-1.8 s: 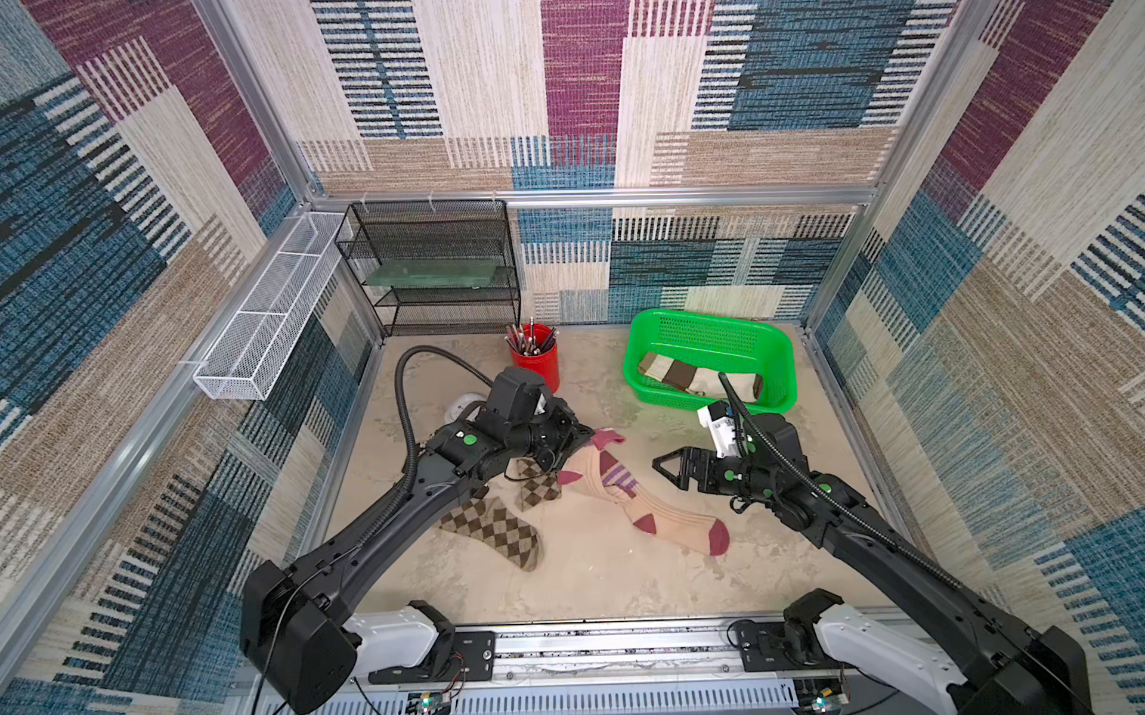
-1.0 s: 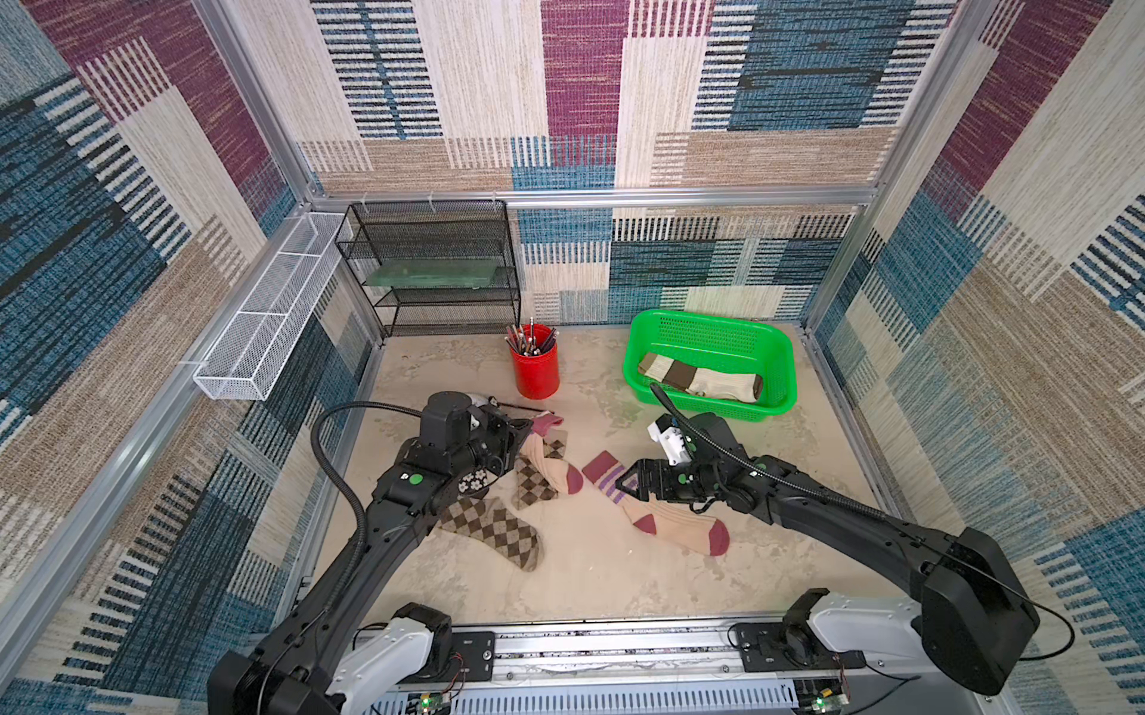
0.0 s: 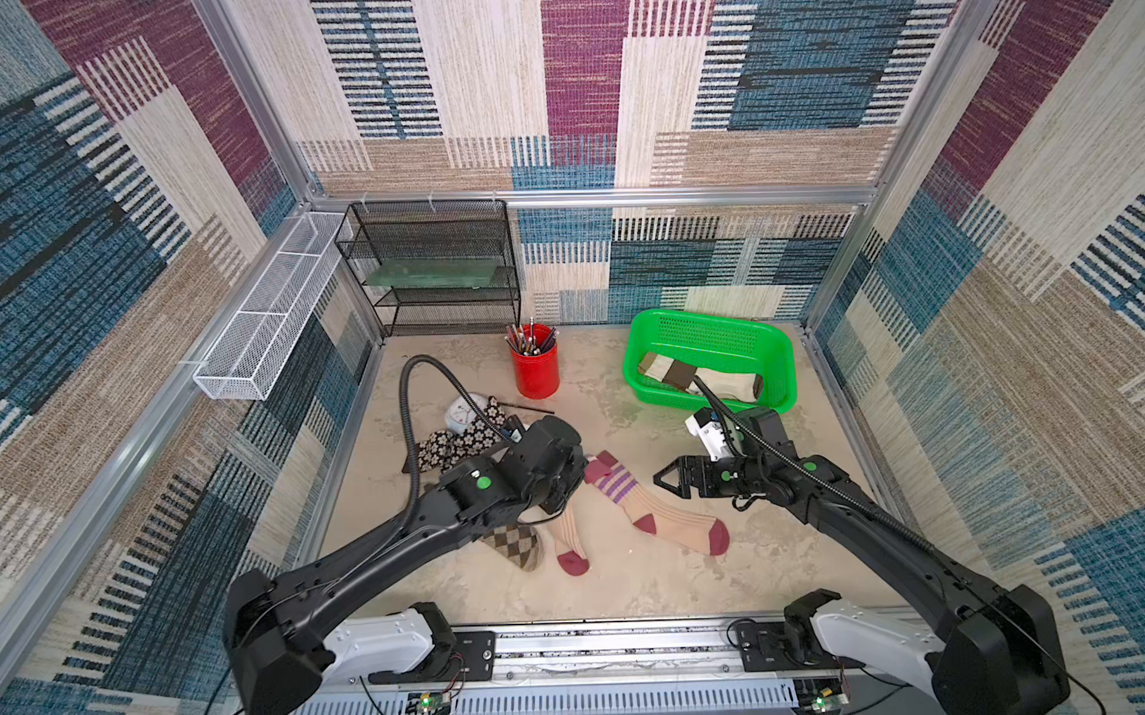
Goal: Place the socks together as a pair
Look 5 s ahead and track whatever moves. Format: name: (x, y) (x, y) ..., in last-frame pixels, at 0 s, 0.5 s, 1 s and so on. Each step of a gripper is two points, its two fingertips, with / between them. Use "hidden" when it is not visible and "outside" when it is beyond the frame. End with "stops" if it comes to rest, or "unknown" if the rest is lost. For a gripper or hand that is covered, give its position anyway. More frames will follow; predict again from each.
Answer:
beige sock with purple stripes: (564, 524) (573, 490) (576, 479) (576, 479) (580, 481) (599, 485) stops
beige sock with purple stripes: (655, 509) (655, 509) (655, 509) (655, 509) (658, 509) (675, 503) stops
robot's left gripper: (581, 464)/(581, 464) (567, 453)/(579, 433) (503, 447)/(519, 421) (484, 437)/(505, 420) (480, 436)/(501, 420) (483, 439)/(503, 424) (529, 437)/(554, 428) (548, 420)/(573, 417) (564, 422)/(588, 423) (563, 424)/(580, 426) (571, 432)/(572, 432)
robot's right gripper: (654, 480)/(683, 480) (643, 505)/(670, 504) (582, 548)/(613, 544) (557, 540)/(586, 531) (581, 551)/(592, 547) (648, 541)/(663, 533) (649, 528)/(680, 528) (641, 523)/(665, 531) (643, 527)/(667, 536) (651, 537)/(679, 550) (654, 526)/(666, 533)

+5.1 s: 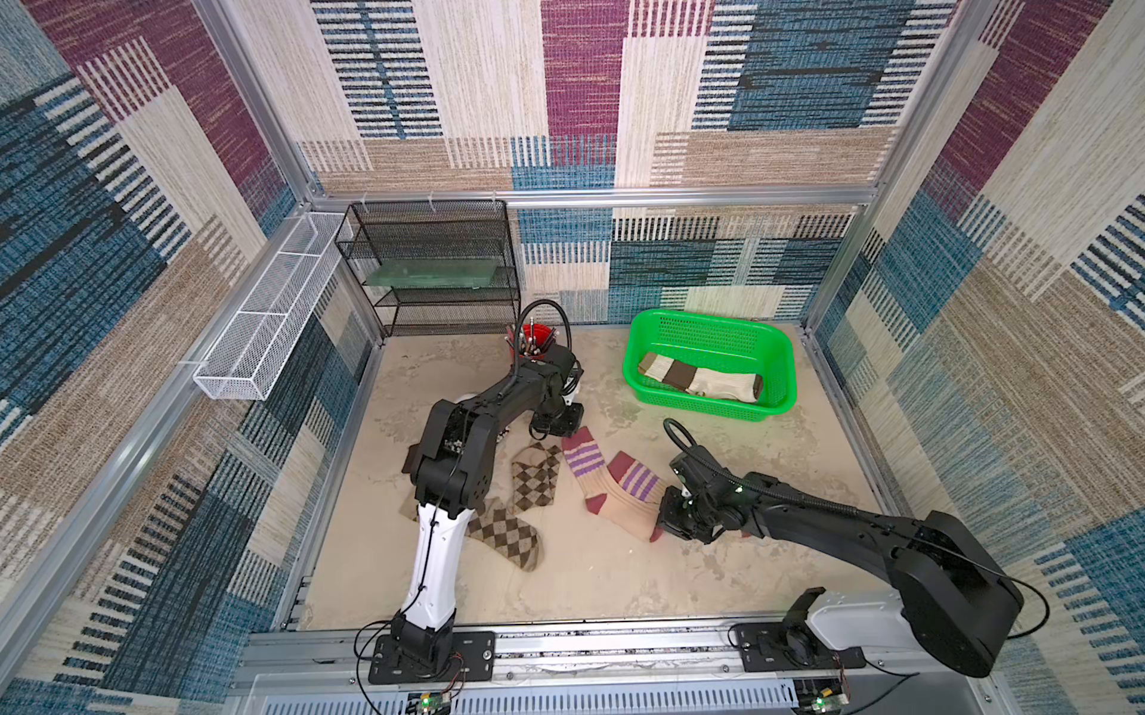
beige sock with purple stripes: (607, 492) (633, 490) (668, 495) (673, 499) (678, 502) (677, 504) (676, 505) (675, 510) (671, 513) (680, 463) (694, 395)
beige sock with purple stripes: (678, 502) (677, 503) (676, 504) (676, 505) (676, 506) (676, 506) (676, 507) (675, 510) (671, 513) (680, 463) (694, 395)
robot's left gripper: (570, 435)/(571, 436) (586, 438)/(586, 438) (620, 444)/(620, 444) (627, 450)/(627, 450) (623, 450)/(624, 450) (601, 444)/(623, 447) (602, 459)/(626, 462) (624, 463)/(631, 464) (627, 472)/(627, 472) (636, 423)/(636, 423) (667, 347)/(668, 347)
robot's right gripper: (657, 524)/(660, 525) (681, 501)/(682, 502) (741, 500)/(742, 501) (749, 512)/(751, 513) (749, 522)/(758, 528) (738, 514)/(761, 530) (734, 514)/(760, 534) (729, 512)/(742, 521) (730, 511)/(736, 515) (730, 463)/(732, 465) (745, 391)/(747, 393)

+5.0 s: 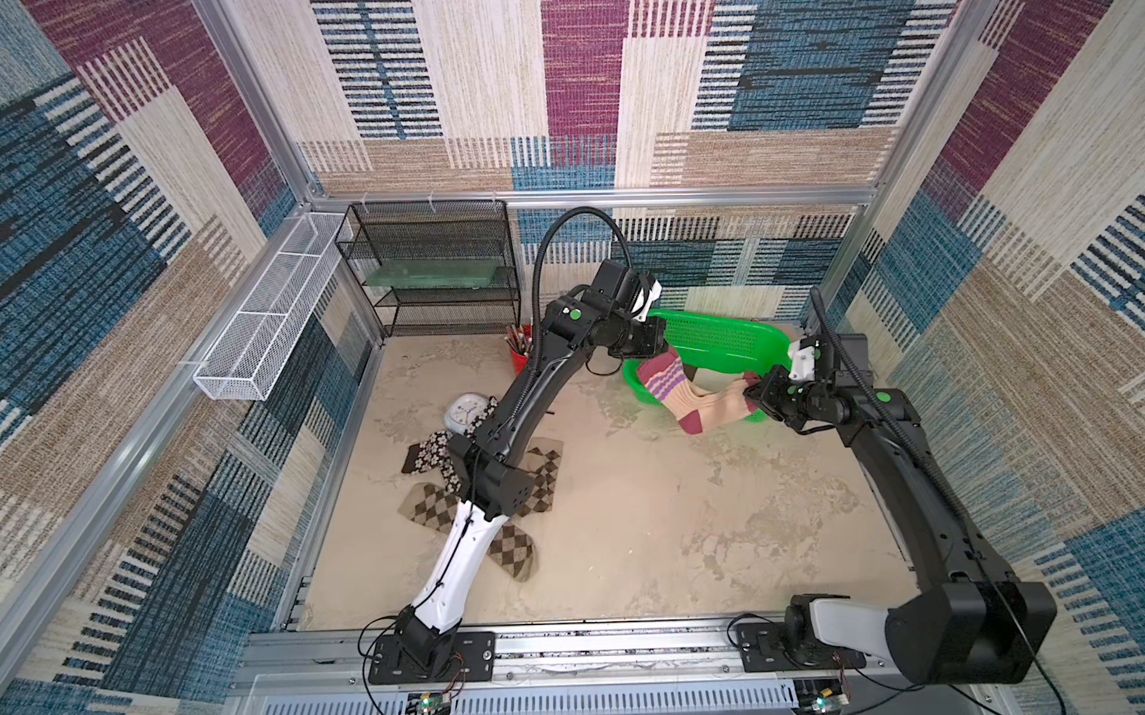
beige sock with purple stripes: (694, 395) (696, 372) (694, 359) (696, 371) stops
beige sock with purple stripes: (694, 395) (696, 372) (694, 359) (696, 371) stops
robot's left gripper: (667, 347)/(668, 347) (658, 329)/(659, 329) (660, 319)/(660, 319) (659, 336)/(659, 336) (655, 338)/(659, 335) (633, 317)/(663, 299) (584, 270)/(624, 256) (492, 331)/(540, 321) (487, 471)/(532, 458) (511, 456)/(537, 453) (514, 460)/(529, 461)
robot's right gripper: (745, 391)/(747, 393) (746, 360)/(748, 362) (743, 345)/(745, 346) (742, 365)/(744, 366) (746, 363)/(748, 364) (746, 364)/(760, 375) (706, 359)/(735, 372) (642, 403)/(680, 406) (641, 447)/(677, 449) (625, 463)/(660, 463) (627, 466)/(662, 467)

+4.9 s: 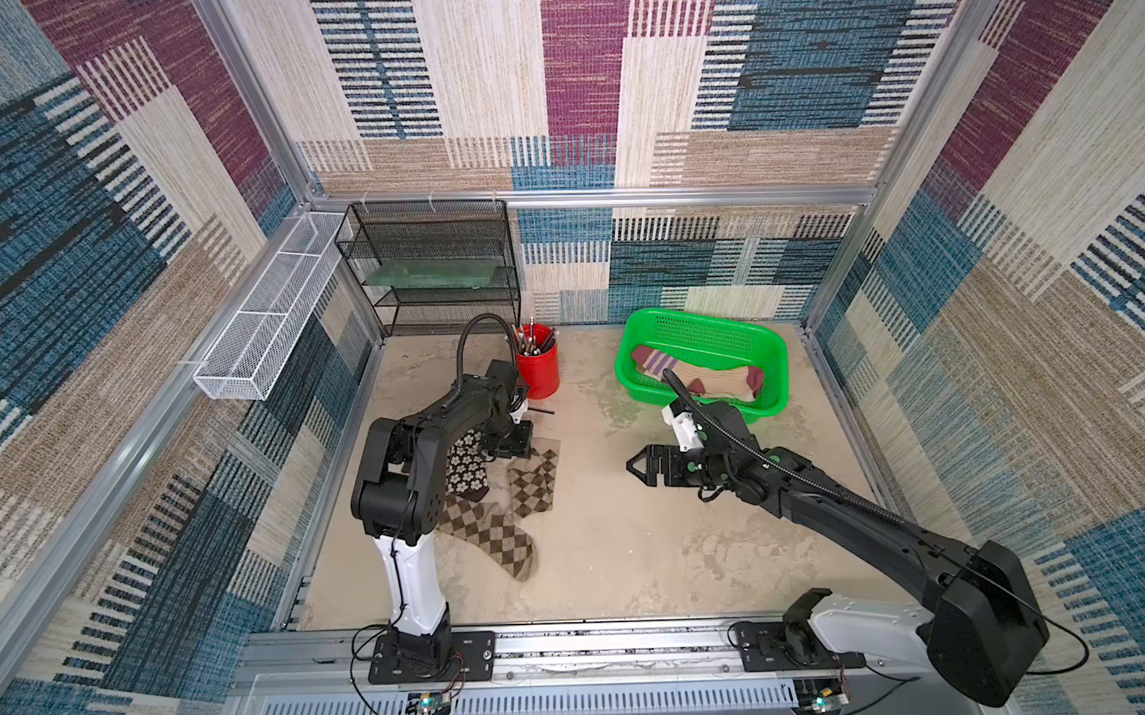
brown argyle sock: (531, 481) (528, 483) (538, 470) (580, 492) (607, 507) (612, 508) (615, 505) (633, 493) stops
brown argyle sock: (474, 527) (474, 531) (474, 531) (474, 531) (474, 531) (474, 531) (474, 531) (474, 531) (475, 531) (510, 531) (534, 532)
robot's left gripper: (514, 456)/(530, 457) (520, 456)/(522, 457) (551, 440)/(552, 440) (627, 492)/(627, 492) (667, 499)/(685, 496) (577, 452)/(609, 442) (518, 503)/(554, 492) (524, 548)/(555, 543) (516, 576)/(540, 574) (568, 557)/(572, 557) (607, 531)/(636, 530)
robot's right gripper: (627, 466)/(662, 467) (624, 459)/(660, 461) (633, 448)/(669, 453) (682, 436)/(717, 451) (704, 450)/(739, 469) (675, 511)/(683, 514) (671, 529)/(672, 529) (690, 477)/(698, 479) (675, 463)/(708, 471) (674, 460)/(706, 467) (681, 465)/(715, 473)

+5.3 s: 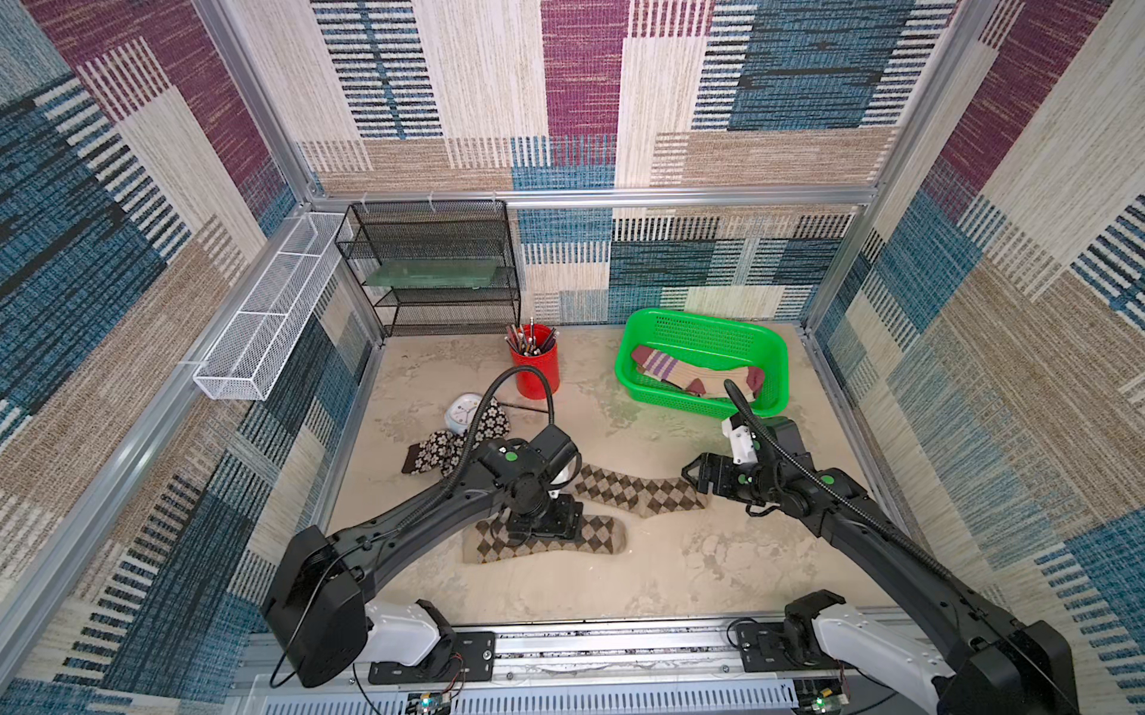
brown argyle sock: (637, 490) (637, 490) (637, 490) (637, 490) (645, 486) (688, 458) (698, 452) stops
brown argyle sock: (544, 533) (544, 533) (544, 533) (549, 529) (574, 518) (643, 493) (656, 490) (659, 489) (662, 488) (665, 497) (657, 508)
robot's left gripper: (542, 536)/(580, 538) (477, 546)/(507, 552) (471, 560)/(496, 565) (473, 561)/(494, 566) (547, 538)/(571, 542) (622, 525)/(647, 526) (570, 521)/(601, 539) (585, 523)/(601, 550) (587, 531)/(597, 549) (616, 530)/(618, 533) (652, 515)/(653, 516)
robot's right gripper: (683, 472)/(716, 480) (674, 461)/(707, 467) (680, 460)/(711, 465) (681, 466)/(712, 472) (680, 467)/(710, 473) (674, 476)/(704, 483) (677, 471)/(707, 479) (678, 469)/(708, 477) (681, 469)/(711, 478) (681, 469)/(711, 477) (682, 450)/(711, 457)

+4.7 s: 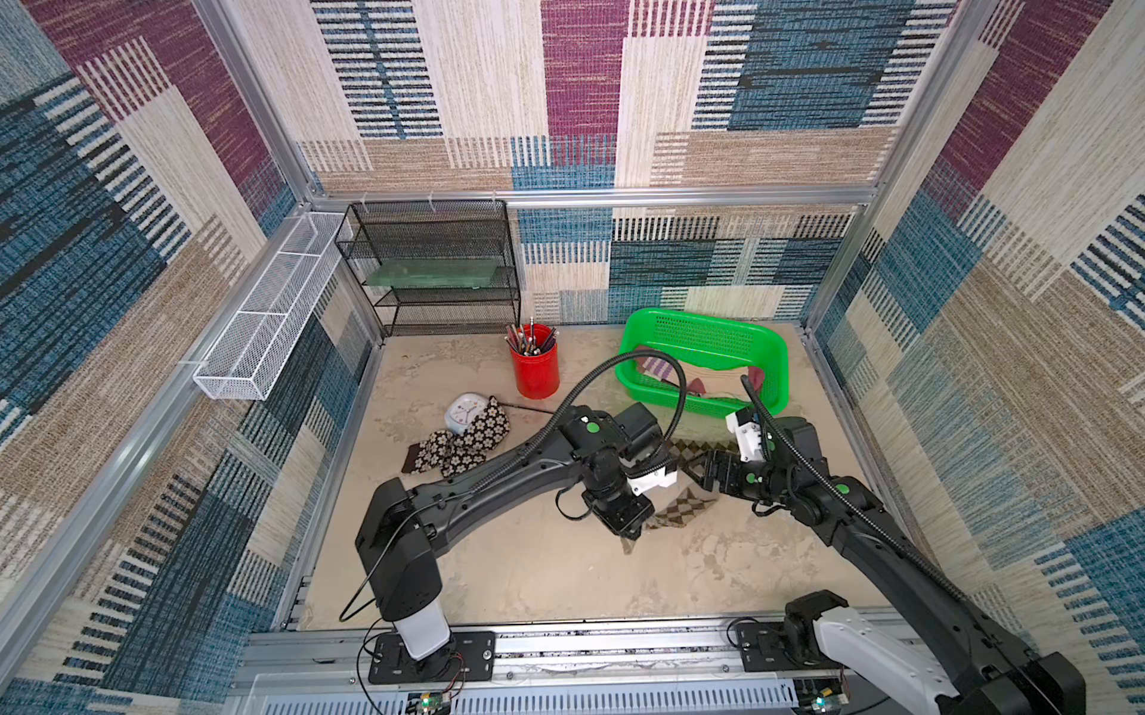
brown argyle sock: (669, 508) (649, 508) (617, 494) (596, 495) (599, 495) (607, 496) (620, 502) (624, 502) (615, 499) stops
robot's left gripper: (635, 535)/(637, 537) (643, 500)/(644, 499) (586, 483)/(587, 482) (557, 500)/(558, 499) (537, 509)/(541, 509) (499, 497)/(529, 497) (536, 500)/(556, 510) (560, 515)/(566, 520) (556, 472)/(561, 476) (548, 471)/(571, 483) (545, 462)/(567, 473)
robot's right gripper: (683, 466)/(713, 474) (678, 452)/(707, 458) (649, 486)/(677, 489) (634, 495)/(663, 498) (644, 492)/(646, 492) (661, 505)/(663, 505) (669, 503)/(671, 503) (666, 502)/(667, 502) (666, 507)/(667, 507) (678, 517)/(680, 517) (680, 517)/(681, 518)

